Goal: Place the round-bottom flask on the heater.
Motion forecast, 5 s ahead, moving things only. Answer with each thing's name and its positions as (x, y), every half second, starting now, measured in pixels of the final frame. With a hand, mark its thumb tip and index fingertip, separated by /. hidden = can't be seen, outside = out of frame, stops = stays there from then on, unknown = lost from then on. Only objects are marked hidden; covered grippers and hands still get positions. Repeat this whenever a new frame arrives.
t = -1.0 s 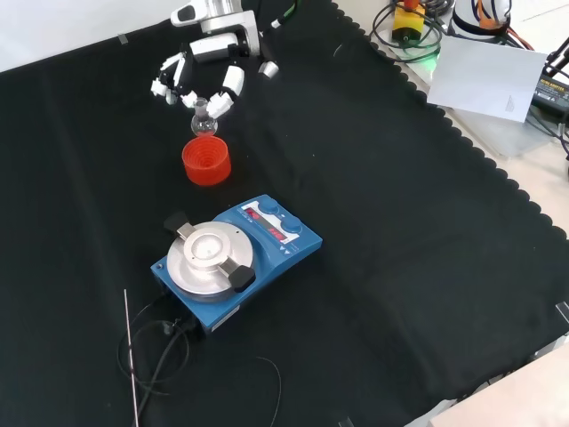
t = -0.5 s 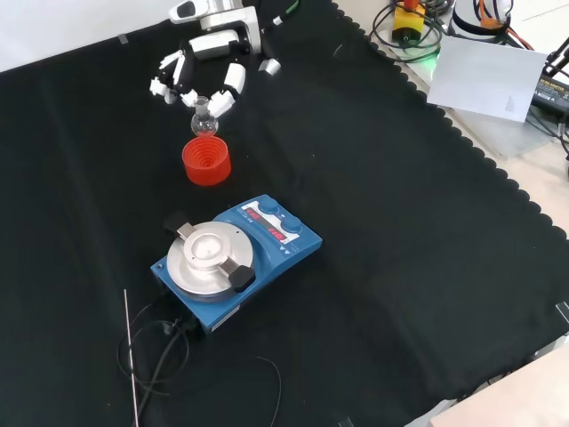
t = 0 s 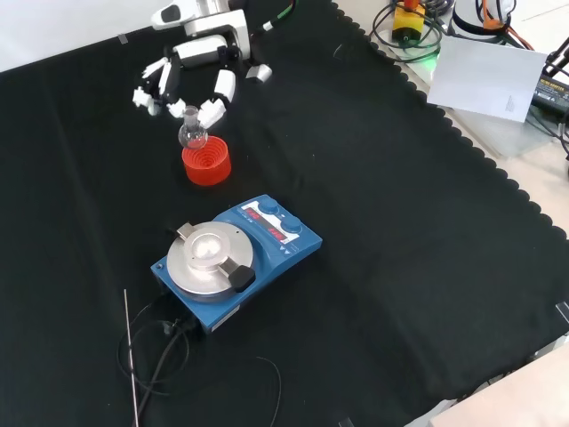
round-bottom glass flask: (192, 131) (199, 171) (205, 204) (207, 219) (206, 227) (205, 233) (205, 238) stops
five-fingered robot hand: (201, 121)/(183, 112) (209, 160)/(188, 154) (216, 191)/(193, 187) (218, 207)/(195, 204) (217, 215)/(194, 212) (216, 220)/(193, 219) (214, 225)/(192, 223) (214, 227)/(192, 226) (214, 228)/(189, 228) (214, 225)/(180, 228) (215, 218)/(169, 222)

